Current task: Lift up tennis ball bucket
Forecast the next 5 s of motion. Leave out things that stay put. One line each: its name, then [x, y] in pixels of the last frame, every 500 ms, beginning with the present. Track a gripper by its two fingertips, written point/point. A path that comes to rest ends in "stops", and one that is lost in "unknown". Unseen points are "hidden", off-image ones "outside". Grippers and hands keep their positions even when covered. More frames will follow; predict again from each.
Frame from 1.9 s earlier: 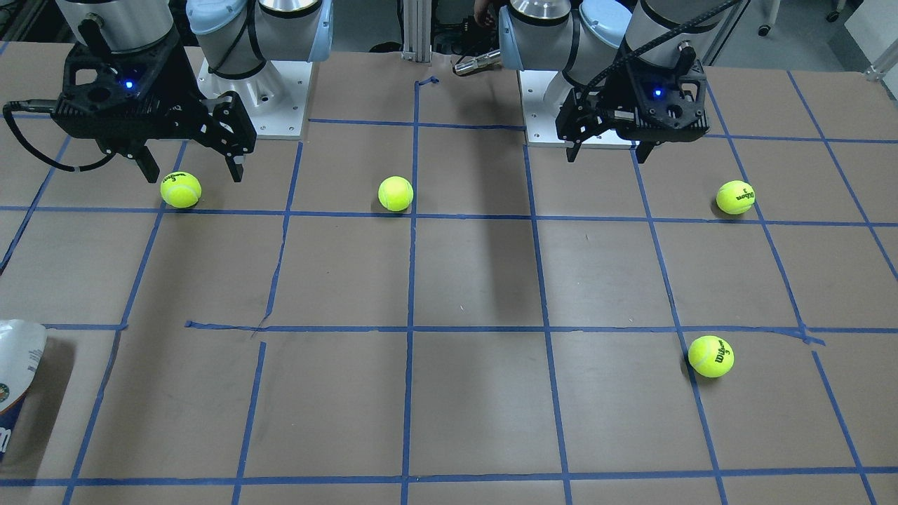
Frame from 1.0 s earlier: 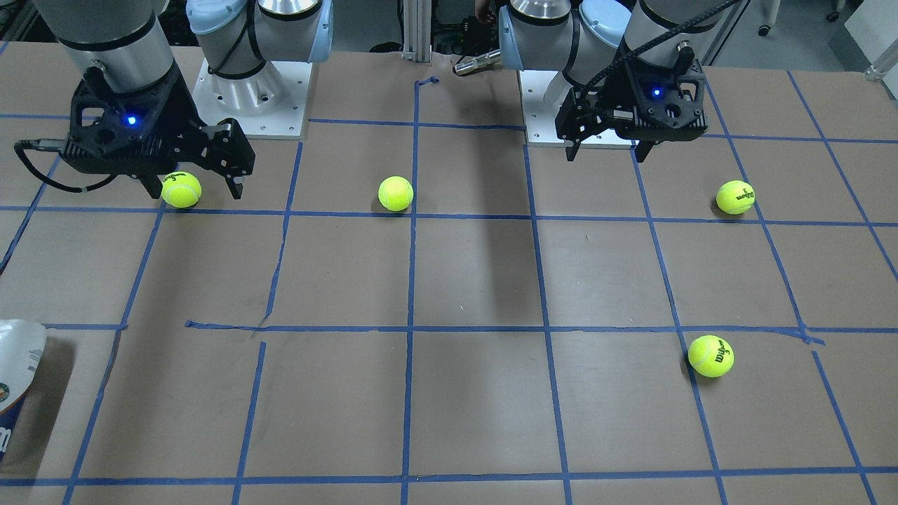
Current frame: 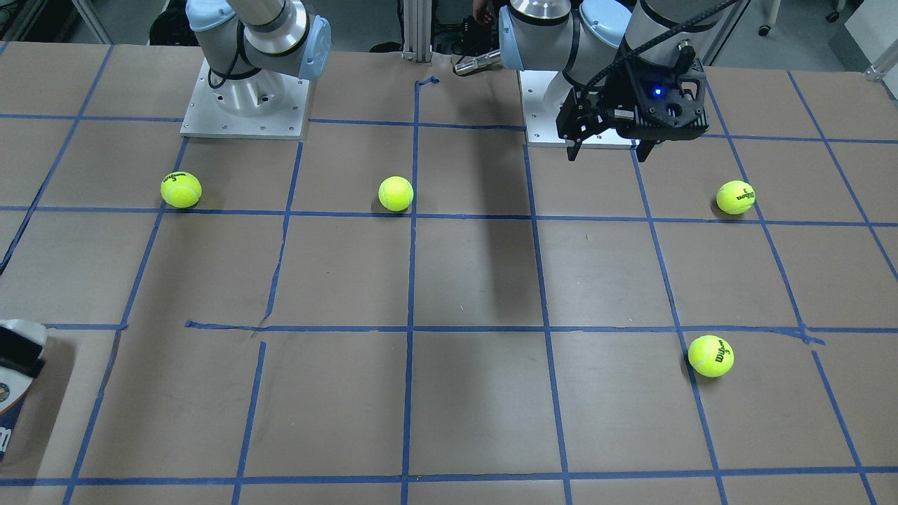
white and blue tennis ball can: [6, 390] [6, 390] [5, 390] [4, 390] [3, 389] [2, 387] [0, 384] [96, 387] [198, 391] [293, 372] [385, 346]
robot's left gripper: [636, 158]/[573, 158] [636, 158]/[572, 159] [636, 158]/[572, 158] [640, 159]/[576, 160] [643, 158]/[579, 160] [643, 158]/[579, 160] [643, 158]/[579, 160] [643, 158]/[580, 159] [644, 157]/[580, 158] [648, 154]/[584, 155] [660, 152]/[595, 152]
robot's right gripper: [39, 375]/outside outside outside [3, 462]/outside [11, 465]/outside [13, 464]/outside [7, 467]/outside [115, 449]/[59, 484] [288, 401]/[257, 452] [426, 351]/[427, 397] [466, 320]/[471, 360]

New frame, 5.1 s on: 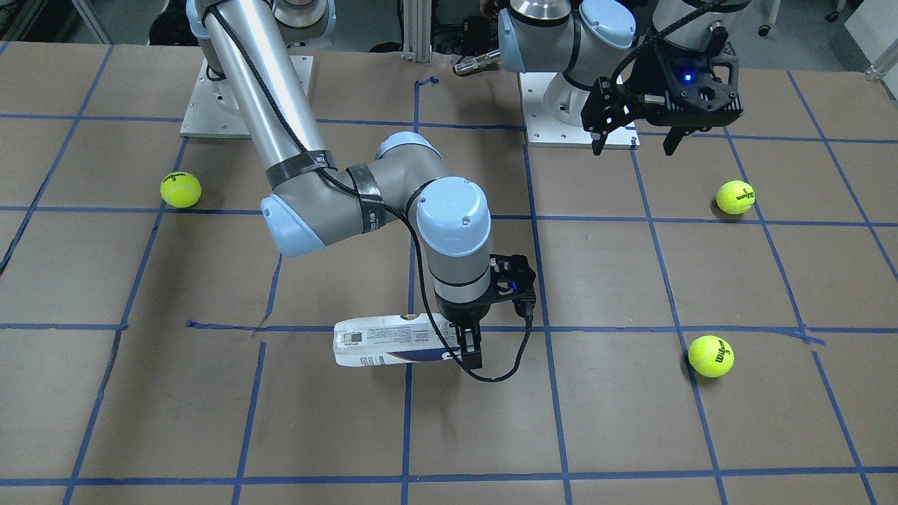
white and blue tennis ball can: [401, 341] [406, 342] [411, 344] [415, 345] [415, 345] [415, 345] [415, 345] [415, 345] [417, 350] [418, 356] [459, 369]
robot's left gripper: [663, 151]/[598, 152] [672, 149]/[606, 149] [673, 150]/[607, 150] [669, 161]/[604, 160] [621, 232]/[562, 222] [565, 319]/[513, 302] [520, 347]/[478, 332] [486, 343]/[450, 329] [469, 335]/[436, 322] [455, 344]/[447, 343] [461, 351]/[458, 350]
robot's right gripper: [469, 318]/[474, 358] [465, 316]/[470, 364] [458, 315]/[460, 364] [369, 298]/[348, 354] [285, 201]/[226, 246] [236, 168]/[154, 185] [207, 151]/[123, 150] [225, 149]/[149, 143] [241, 153]/[168, 150] stops

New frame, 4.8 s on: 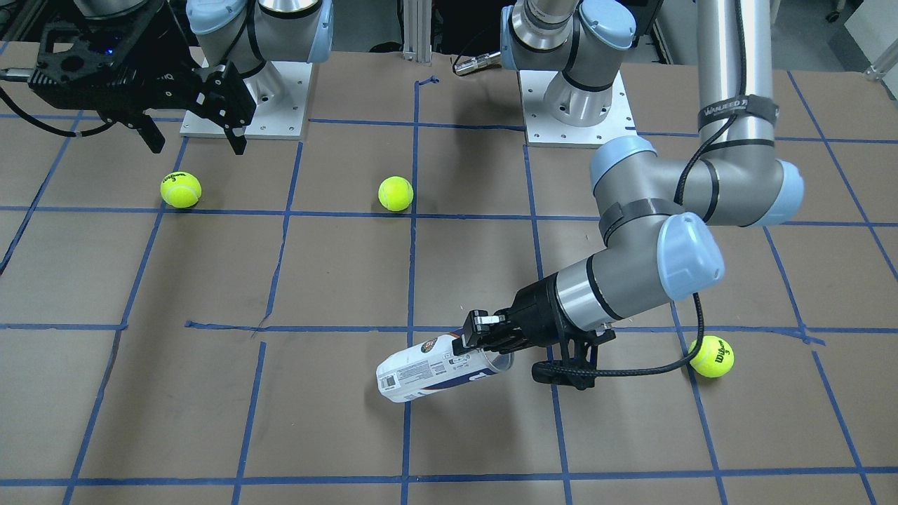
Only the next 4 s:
white and blue tennis ball can: [443, 366] [486, 375] [505, 369] [508, 357] stops
robot's left gripper: [458, 349]/[455, 349] [477, 356]/[474, 355] [504, 352]/[500, 352] [499, 336]/[494, 335] [502, 335]/[476, 329] [524, 304]/[459, 287] [581, 240]/[507, 227] [638, 210]/[567, 204] [656, 195]/[591, 194]

